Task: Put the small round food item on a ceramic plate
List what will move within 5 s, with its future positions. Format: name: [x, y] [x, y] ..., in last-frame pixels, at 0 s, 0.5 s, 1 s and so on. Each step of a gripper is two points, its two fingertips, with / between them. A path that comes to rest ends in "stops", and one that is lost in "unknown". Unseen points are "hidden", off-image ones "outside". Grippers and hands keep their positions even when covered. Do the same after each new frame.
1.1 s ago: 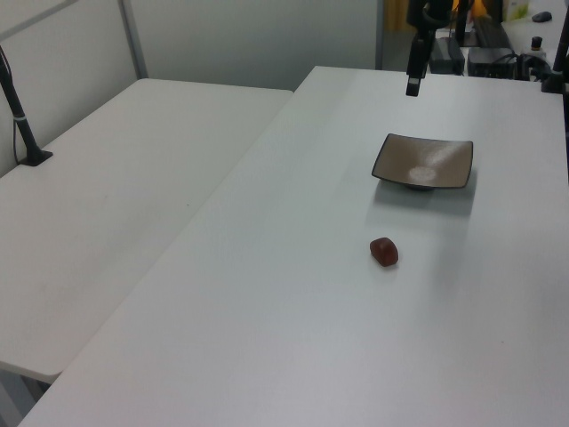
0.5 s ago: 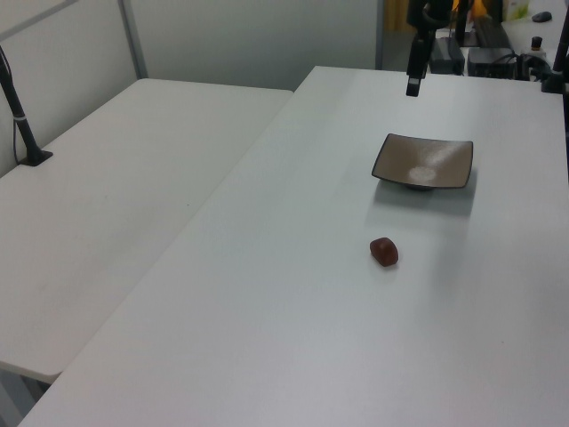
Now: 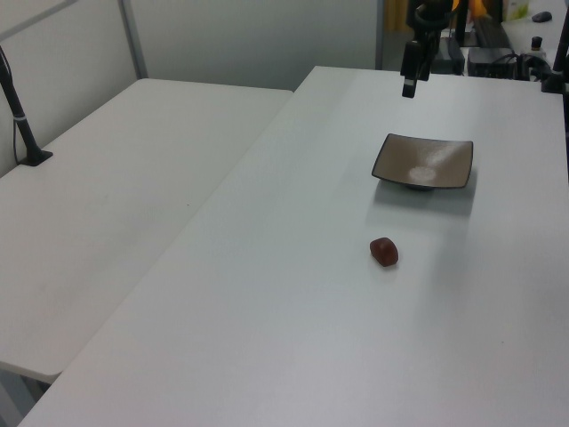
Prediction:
small round reddish-brown food item: [384, 252] [384, 252] [384, 252] [384, 252] [384, 252] [384, 252] [384, 252] [384, 251] [381, 242] [377, 211] [395, 143]
gripper: [422, 82]/[409, 98] [428, 107]/[400, 121] [422, 138]/[394, 155] [400, 180]/[369, 194] [400, 213]/[368, 227] [401, 235]/[369, 250] [399, 244]/[375, 257] [389, 250]/[382, 254] [386, 250]/[383, 252] [379, 214]/[376, 215] [399, 142]/[397, 143]

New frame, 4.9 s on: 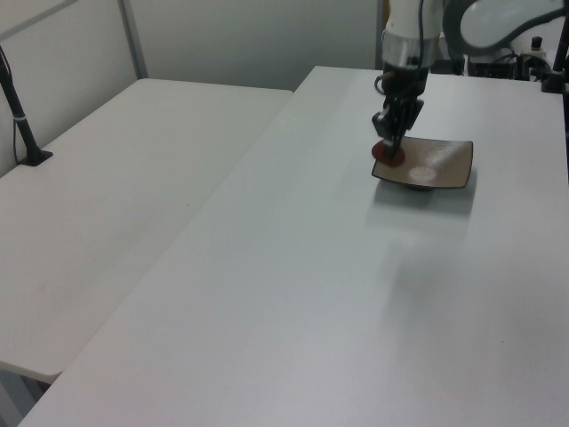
small round reddish-brown food item: [389, 153] [417, 111] [424, 98] [424, 102] [414, 131] [414, 157] [418, 166] stops
gripper: [393, 154]/[390, 156] [421, 112]/[420, 114] [428, 99]/[427, 100] [428, 100]/[427, 102] [417, 132]/[416, 133] [418, 157]/[418, 159] [421, 165]/[420, 169] [423, 154]/[420, 170] [420, 130]/[416, 147] [440, 55]/[430, 70] [437, 51]/[428, 66]

